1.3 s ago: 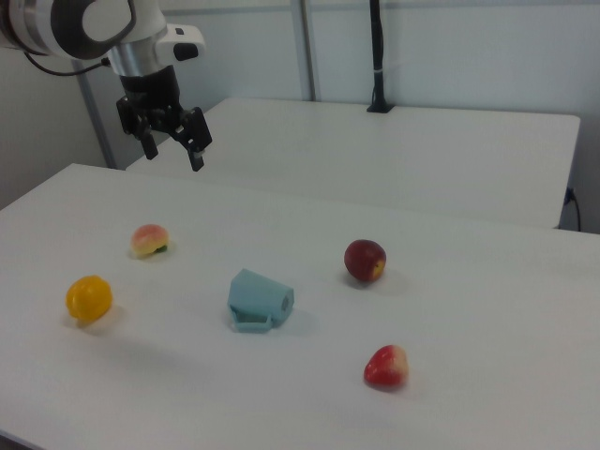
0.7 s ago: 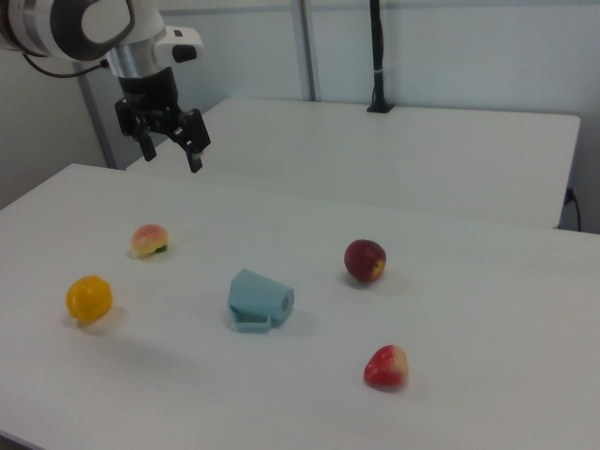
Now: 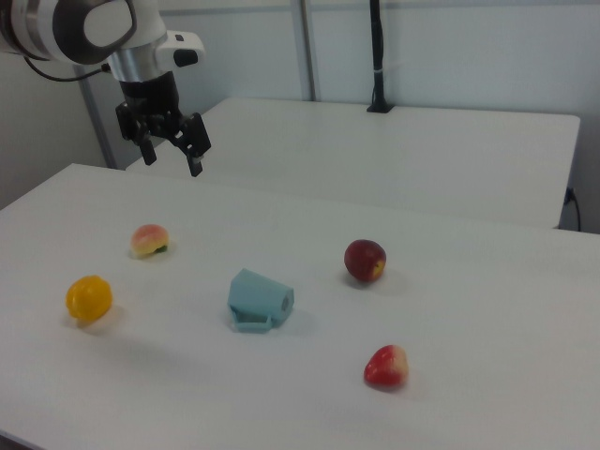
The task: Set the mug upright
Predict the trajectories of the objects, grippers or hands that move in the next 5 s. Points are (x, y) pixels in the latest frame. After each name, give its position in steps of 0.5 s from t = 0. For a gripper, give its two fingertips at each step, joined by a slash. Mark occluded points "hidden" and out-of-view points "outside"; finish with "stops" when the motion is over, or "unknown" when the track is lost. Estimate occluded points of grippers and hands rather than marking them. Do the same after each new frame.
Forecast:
light blue mug: (260, 300) (260, 300) (260, 300) (260, 300) (260, 300) (260, 300) (264, 302) (264, 302) (256, 294) (232, 270) (210, 248)
gripper: (183, 177)/(139, 168) (182, 185)/(141, 178) (188, 197)/(154, 194) (196, 217)/(165, 220) (208, 252)/(187, 259) (238, 276)/(217, 287) (260, 285)/(240, 296) (268, 298)/(255, 306) (265, 296)/(261, 298) (240, 281)/(238, 281) (220, 257)/(216, 256)

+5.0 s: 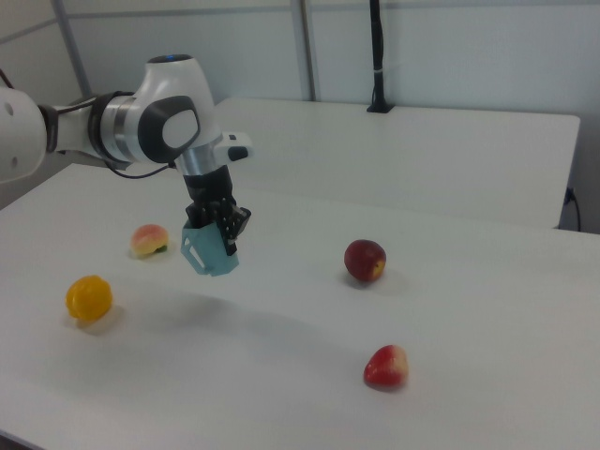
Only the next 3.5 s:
light blue mug: (210, 247) (217, 262) (223, 276) (226, 284) stops
gripper: (220, 257)/(217, 257) (224, 270)/(220, 270) (236, 286)/(232, 285) (244, 295)/(223, 292) (247, 263)/(203, 257) (195, 201)/(152, 185) (158, 175)/(120, 155) (167, 177)/(126, 163)

